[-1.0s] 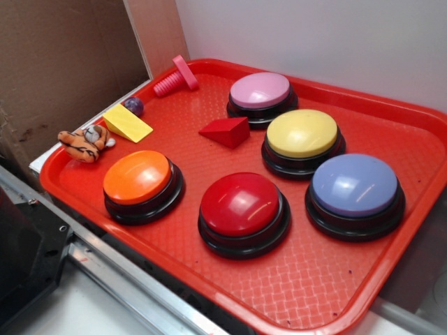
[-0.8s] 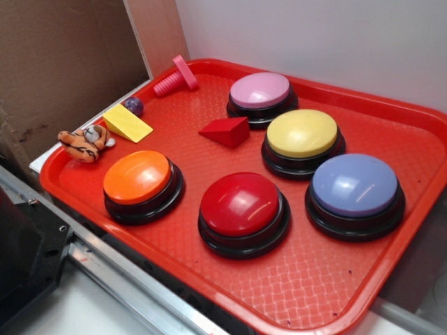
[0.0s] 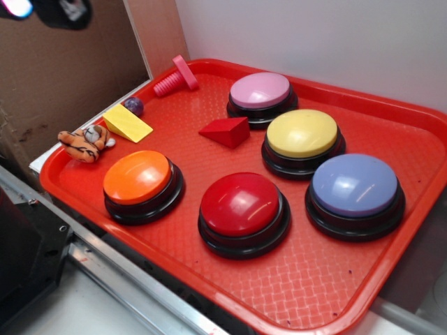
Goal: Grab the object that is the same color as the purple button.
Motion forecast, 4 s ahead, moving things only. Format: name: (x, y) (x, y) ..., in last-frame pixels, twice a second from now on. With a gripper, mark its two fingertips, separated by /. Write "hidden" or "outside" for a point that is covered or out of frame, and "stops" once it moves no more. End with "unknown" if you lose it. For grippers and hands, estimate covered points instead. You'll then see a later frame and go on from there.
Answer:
small purple ball: (133, 107) (133, 107) (134, 107) (137, 105) (135, 106) (128, 112) (123, 115) (123, 115) (133, 88)
yellow wedge block: (126, 123) (126, 123) (126, 123) (126, 123) (124, 125) (119, 129) (116, 131) stops
small plush tiger: (85, 143) (85, 143) (85, 143) (85, 143) (84, 144) (81, 147) (79, 149) stops
robot's right gripper: (33, 16)/(81, 20) (93, 48)/(142, 48) (116, 82)/(161, 85) (131, 88)/(174, 91) (125, 94)/(168, 96) (91, 105)/(133, 108) (101, 105)/(127, 107) (106, 105)/(127, 107) (121, 78)/(143, 80)

